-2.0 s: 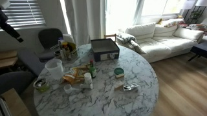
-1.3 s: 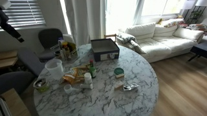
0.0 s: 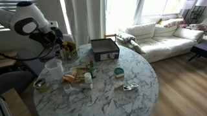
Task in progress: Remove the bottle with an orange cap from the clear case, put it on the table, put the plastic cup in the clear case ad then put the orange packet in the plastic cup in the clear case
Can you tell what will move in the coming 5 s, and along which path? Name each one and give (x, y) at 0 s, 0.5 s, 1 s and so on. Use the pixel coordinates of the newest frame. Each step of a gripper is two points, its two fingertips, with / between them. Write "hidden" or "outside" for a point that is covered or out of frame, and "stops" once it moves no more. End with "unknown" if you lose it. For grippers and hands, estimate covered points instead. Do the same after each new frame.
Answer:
sauce bottle with orange cap: (68, 53) (68, 53) (68, 53) (68, 53) (68, 53) (68, 53) (71, 52) (70, 46) (72, 39) (77, 41) (72, 51)
gripper: (62, 46)/(54, 43) (62, 47)/(55, 44) (65, 48)/(58, 45) (68, 49)/(61, 47) (69, 49)/(66, 47) (69, 48)/(67, 47) (72, 47)/(70, 46) (71, 39)/(68, 38) (72, 32)/(70, 31) (79, 34)/(77, 33) (73, 45)/(71, 44)

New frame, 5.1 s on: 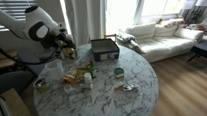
sauce bottle with orange cap: (71, 53) (72, 54) (73, 56) (71, 58) stops
gripper: (73, 46)/(70, 45) (73, 48)/(70, 47) (74, 49)/(72, 49) (73, 53)/(71, 51) (74, 52)/(70, 50) (73, 48)/(67, 45) (69, 46)/(63, 43) (62, 48)/(54, 44) (55, 59)/(45, 54) (56, 65)/(47, 62) (60, 66)/(54, 64)

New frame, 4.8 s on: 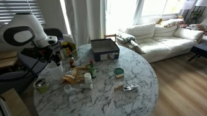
translucent plastic cup: (55, 69) (55, 69) (56, 69) (52, 55) (53, 44) (59, 43) (65, 46) (68, 50) (69, 52) stops
gripper: (59, 65)/(51, 63) (61, 68)/(58, 67) (60, 68)/(60, 68) (57, 56)/(56, 56) (58, 42)/(57, 42) (64, 40)/(63, 40) (68, 45)/(68, 45) (70, 47)/(68, 46) (72, 44)/(67, 42) (72, 42)/(66, 39) (62, 51)/(59, 46)

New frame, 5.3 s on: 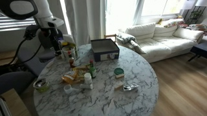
gripper: (60, 54)/(58, 48) (61, 61)/(59, 54) (63, 77)/(61, 68) (71, 79)/(68, 70) (71, 79)/(69, 71) (69, 77)/(69, 75) (69, 76)/(69, 76) (74, 76)/(72, 71) (74, 79)/(71, 70) (71, 80)/(69, 73) (71, 77)/(71, 75)

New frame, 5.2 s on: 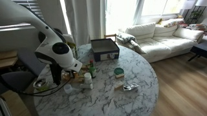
orange snack packet: (69, 77) (70, 62) (64, 47) (59, 40) (60, 37) (63, 36) (63, 35) (64, 38) (68, 41) (68, 44) (69, 47)
gripper: (72, 75)/(72, 74) (74, 62)/(74, 62) (68, 42)/(68, 42) (58, 35)/(58, 35) (63, 32)/(63, 32) (64, 32)/(64, 32) (64, 31)/(64, 31) (64, 34)/(64, 34) (67, 36)/(67, 36) (67, 40)/(66, 40) (69, 43)/(69, 43)

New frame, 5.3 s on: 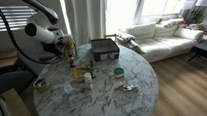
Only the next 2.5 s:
gripper: (68, 45)/(67, 45) (67, 46)/(65, 46) (71, 43)/(65, 42) (69, 43)/(61, 40) (72, 45)/(65, 42) (75, 41)/(67, 37)

